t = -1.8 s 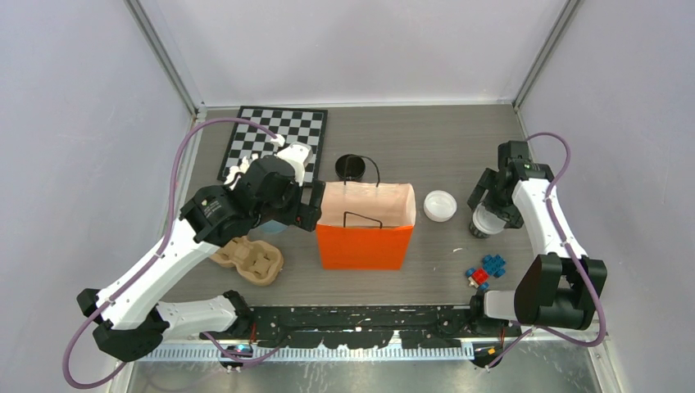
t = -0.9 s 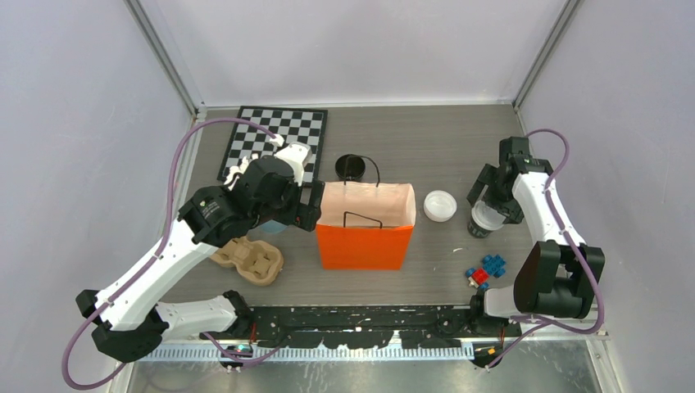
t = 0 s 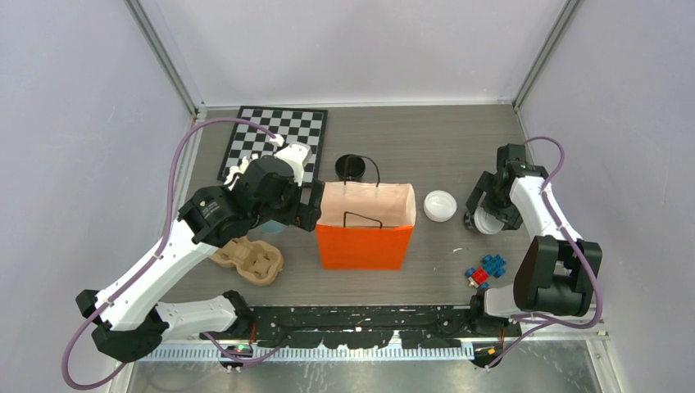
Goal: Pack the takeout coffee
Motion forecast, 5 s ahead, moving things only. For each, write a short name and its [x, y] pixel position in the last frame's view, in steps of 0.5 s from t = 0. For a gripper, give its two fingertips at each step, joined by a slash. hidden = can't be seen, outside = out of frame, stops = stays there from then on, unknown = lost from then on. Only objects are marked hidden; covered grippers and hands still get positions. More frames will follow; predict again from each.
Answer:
orange paper bag: [365, 226] [365, 226] [365, 226] [365, 226] [364, 225] [361, 223] [358, 214] [360, 198] [361, 194] [338, 190] [325, 188]
black coffee cup: [478, 220] [478, 218] [471, 220] [449, 240] [437, 262] [431, 266] [431, 268] [431, 268] [428, 275] [407, 279] [397, 278]
white cup lid: [489, 220] [484, 220] [480, 222] [461, 243] [449, 265] [443, 269] [443, 270] [442, 268] [437, 275] [415, 279] [404, 279]
robot's left gripper: [286, 200]/[320, 213] [286, 199]/[320, 212] [285, 196]/[319, 208] [283, 191]/[316, 196] [284, 209]/[313, 209] [311, 202]/[321, 202] [321, 180]/[321, 180] [319, 165]/[321, 165] [310, 160]/[328, 158] [267, 162]/[296, 160] [265, 186]/[290, 185]
robot's right gripper: [473, 213]/[502, 228] [470, 213]/[498, 228] [467, 214]/[495, 229] [445, 238]/[475, 250] [432, 263]/[465, 270] [426, 267]/[458, 272] [426, 265]/[459, 269] [428, 265]/[460, 268] [423, 273]/[455, 272] [402, 280]/[432, 271] [391, 281]/[421, 268]

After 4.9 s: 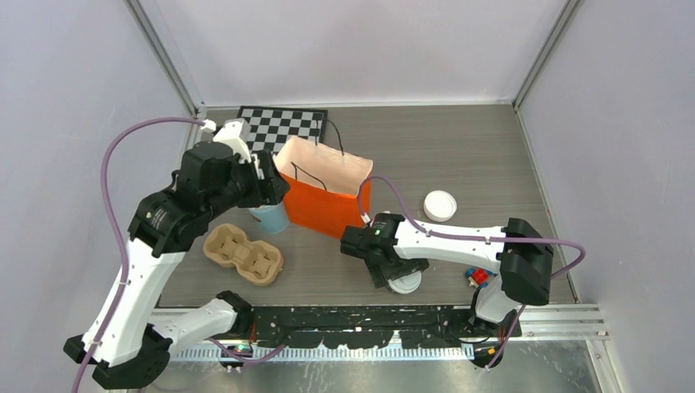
robot's left gripper: [262, 186]/[288, 184] [269, 188]/[294, 187] [281, 204]/[302, 202] [296, 235]/[313, 230] [309, 257]/[325, 247] [322, 261]/[334, 251] [333, 267]/[345, 256] [340, 272]/[353, 262] [343, 274]/[356, 268] [342, 274]/[351, 272] [342, 276]/[354, 275]
robot's right gripper: [391, 281]/[421, 269] [388, 279]/[419, 265] [387, 282]/[416, 266] [386, 289]/[411, 267] [381, 286]/[406, 262] [360, 287]/[381, 260] [353, 287]/[373, 259] stops

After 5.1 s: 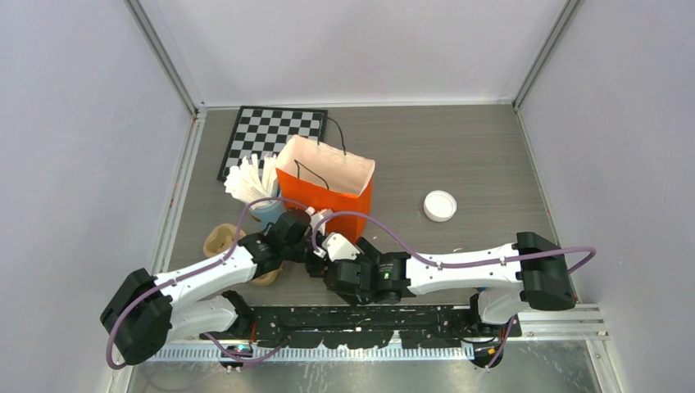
robot's left gripper: [341, 277]/[355, 274] [345, 276]/[359, 272] [333, 271]/[349, 264] [323, 266]/[340, 256] [327, 261]/[341, 248] [331, 266]/[344, 250] [340, 269]/[351, 256] [346, 265]/[355, 256] [348, 263]/[354, 257] [343, 262]/[350, 256] [324, 261]/[335, 254]
robot's right gripper: [351, 287]/[372, 261] [354, 284]/[376, 259] [347, 281]/[368, 256] [339, 273]/[360, 249] [349, 272]/[371, 249] [352, 272]/[374, 250] [352, 273]/[375, 251] [354, 275]/[377, 253] [355, 277]/[379, 255] [354, 276]/[376, 253] [344, 277]/[364, 252]

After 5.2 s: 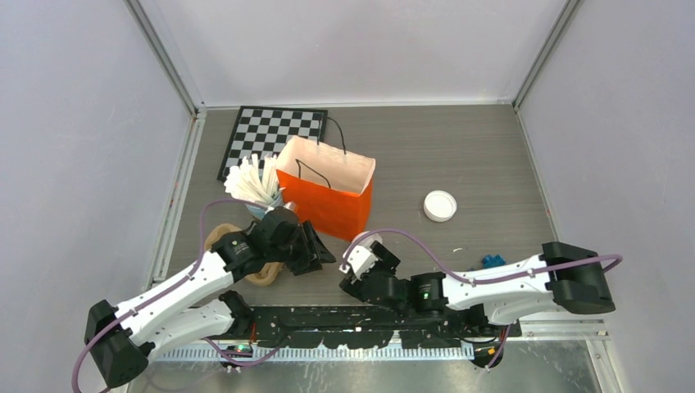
black coffee cup: hidden hidden [390, 263] [394, 261] [399, 260] [399, 259] [392, 263] [379, 267] [373, 267] stops
robot's left gripper: [322, 266]/[333, 258] [334, 259]/[346, 253] [335, 256]/[347, 249] [329, 257]/[342, 252] [321, 256]/[335, 252] [317, 257]/[331, 253] [310, 256]/[324, 252] [310, 255]/[324, 250] [318, 257]/[332, 252] [320, 264]/[333, 258] [319, 265]/[331, 259]
robot's right gripper: [352, 276]/[372, 251] [364, 271]/[390, 251] [392, 229]/[416, 234] [388, 228]/[405, 239] [399, 226]/[414, 238] [400, 234]/[414, 245] [408, 246]/[411, 248] [418, 245]/[421, 246] [383, 232]/[398, 230] [372, 248]/[379, 241] [370, 253]/[374, 244]

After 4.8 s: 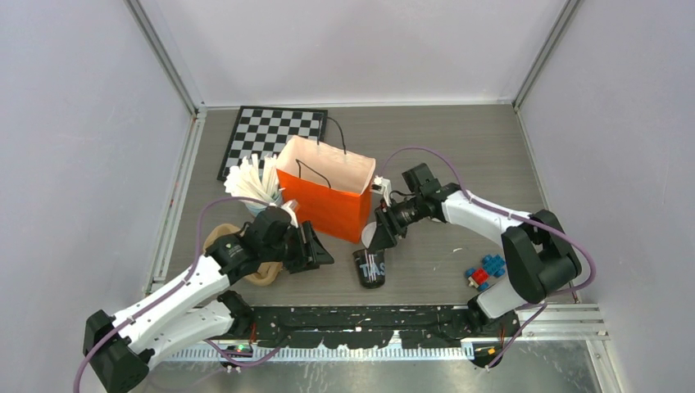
black coffee cup: [369, 267] [372, 270] [375, 269] [368, 269] [350, 259] stops
white cup lid: [377, 237] [377, 237] [377, 237] [377, 237] [377, 237] [377, 237] [377, 237] [377, 237] [377, 236] [380, 235] [398, 239]
robot's left gripper: [319, 265]/[332, 259] [318, 265]/[331, 259] [318, 263]/[331, 257] [316, 250]/[328, 242] [310, 256]/[322, 248] [312, 255]/[325, 247] [313, 252]/[326, 244] [317, 250]/[330, 244] [320, 253]/[334, 247] [324, 258]/[336, 253] [326, 262]/[339, 258]
robot's right gripper: [370, 249]/[374, 240] [373, 260]/[375, 254] [377, 258]/[377, 258] [370, 268]/[370, 268] [349, 272]/[349, 269] [353, 275]/[356, 259] [392, 231]/[405, 228] [394, 233]/[403, 234] [391, 230]/[398, 230] [394, 233]/[394, 233] [419, 239]/[419, 239]

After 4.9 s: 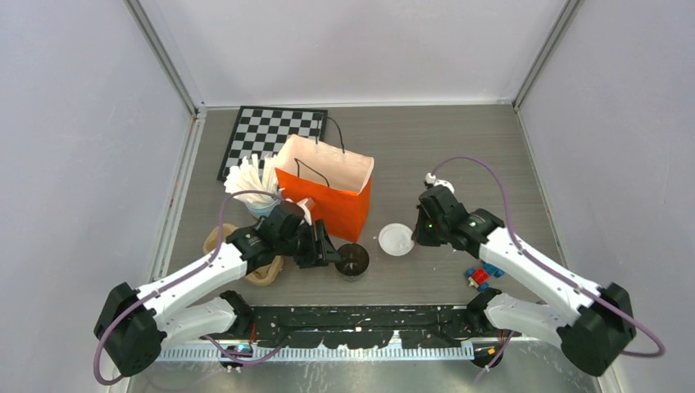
white cup lid: [396, 239] [405, 238] [371, 244] [360, 236] [357, 237] [369, 231] [378, 212] [376, 206] stops
robot's left gripper: [328, 262]/[340, 258] [329, 235]/[340, 232] [337, 231]/[348, 228] [340, 239]/[348, 237] [343, 240]/[343, 240] [355, 233]/[355, 233] [368, 217]/[368, 217] stops
robot's right gripper: [414, 238]/[414, 238] [424, 236]/[424, 236] [390, 237]/[390, 237] [378, 228]/[378, 228] [366, 225]/[386, 219] [384, 245]/[398, 209] [370, 233]/[382, 193] [368, 222]/[383, 180] stops

